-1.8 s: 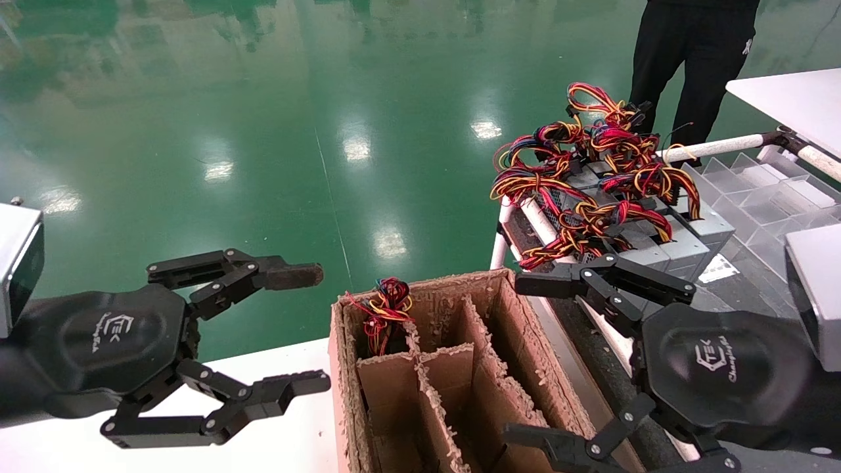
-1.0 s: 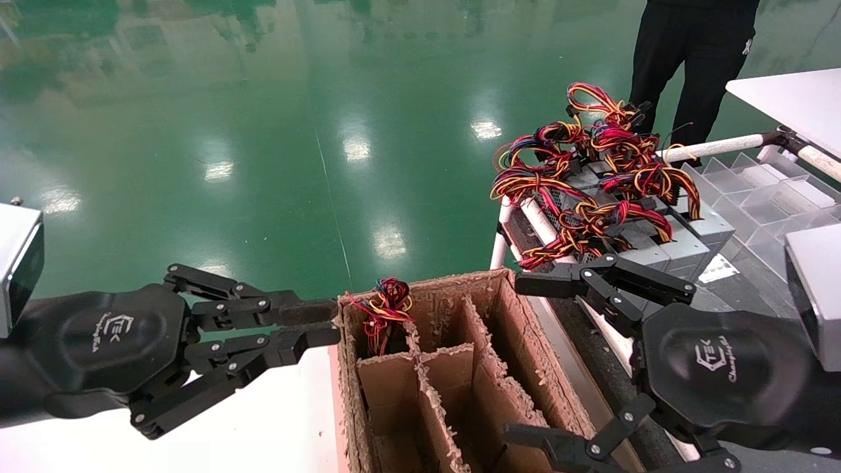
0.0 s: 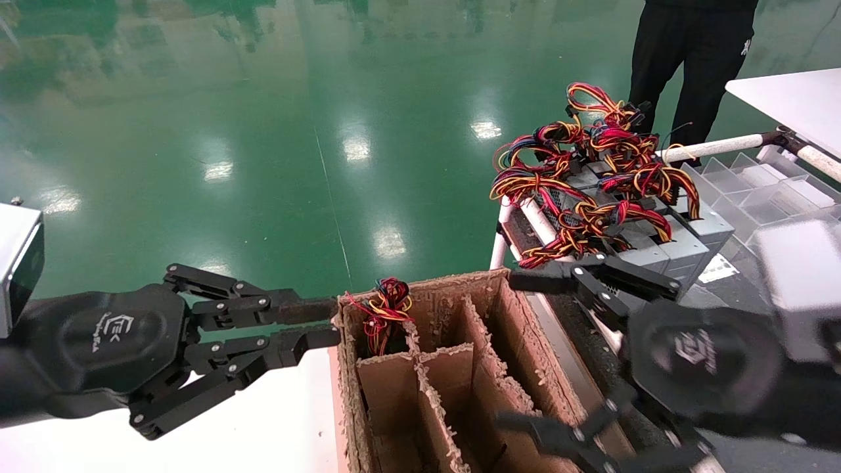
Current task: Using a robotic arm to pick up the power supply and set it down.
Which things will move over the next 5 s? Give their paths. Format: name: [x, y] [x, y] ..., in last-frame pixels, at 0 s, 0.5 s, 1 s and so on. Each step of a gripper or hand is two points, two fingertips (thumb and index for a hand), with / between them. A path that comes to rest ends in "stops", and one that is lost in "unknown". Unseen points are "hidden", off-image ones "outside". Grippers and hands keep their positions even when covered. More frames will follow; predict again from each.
grey power supply with coloured cables: [388, 349] [388, 349] [388, 349] [388, 349] [388, 349] [388, 349] [388, 347] [391, 327] [422, 243] [545, 109] [762, 53]
robot's left gripper: [340, 326]/[339, 313] [336, 348]/[334, 293] [323, 378]/[322, 272] [313, 394]/[313, 263] stops
robot's right gripper: [493, 388]/[507, 289] [453, 313]/[479, 244] [425, 289]/[454, 236] [377, 294]/[406, 253] [375, 315]/[400, 277] [382, 317]/[397, 292] [385, 307]/[390, 298] [383, 259]/[386, 255] [419, 120]/[423, 115] outside outside

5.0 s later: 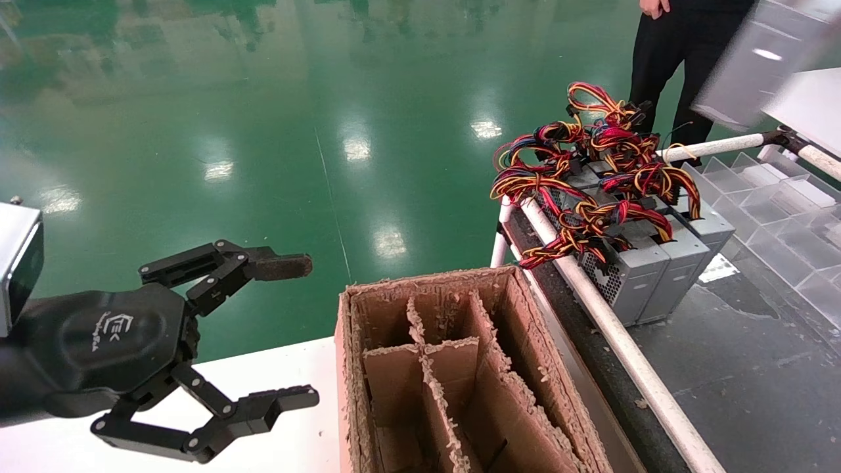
grey power supply with coloured cables: [762, 53] [825, 200] [770, 260] [694, 278] [676, 289] [676, 299] [682, 303] stops
robot's right gripper: outside outside outside [754, 155]/[759, 152] [712, 173]/[716, 171] [707, 176]/[716, 172] [720, 134]/[747, 122] [668, 157]/[707, 129] [603, 215]/[639, 168] [551, 289]/[576, 219] [513, 397]/[525, 290]

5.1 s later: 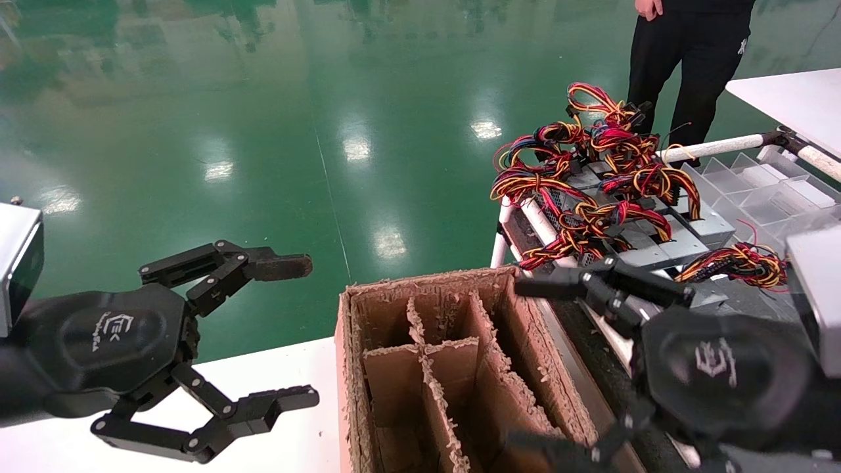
bystander's hand: [661, 13]/[652, 20] [662, 14]/[653, 20] [668, 14]/[658, 19] [673, 13]/[664, 18] [662, 16]/[654, 21] [685, 1]/[673, 5] outside outside outside outside outside
robot's right gripper: [509, 419]/[518, 304] [504, 445]/[510, 320] [506, 435]/[513, 314] stops

